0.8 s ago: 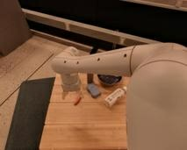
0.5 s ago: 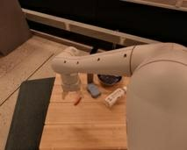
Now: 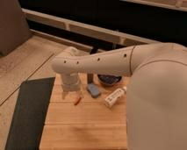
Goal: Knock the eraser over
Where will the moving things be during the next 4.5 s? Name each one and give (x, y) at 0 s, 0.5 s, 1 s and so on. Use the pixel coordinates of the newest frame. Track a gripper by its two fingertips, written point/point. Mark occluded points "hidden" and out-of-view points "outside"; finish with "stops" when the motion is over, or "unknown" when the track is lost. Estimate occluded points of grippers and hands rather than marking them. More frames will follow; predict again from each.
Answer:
robot's right gripper: (65, 99)/(83, 97) (65, 99)/(83, 97) (65, 99)/(83, 97) (71, 93)/(88, 91) (80, 85)/(96, 86) (81, 86)/(97, 87) (83, 88)/(99, 87) (92, 81)/(107, 81) (91, 80)/(105, 79) (88, 75)/(102, 73)

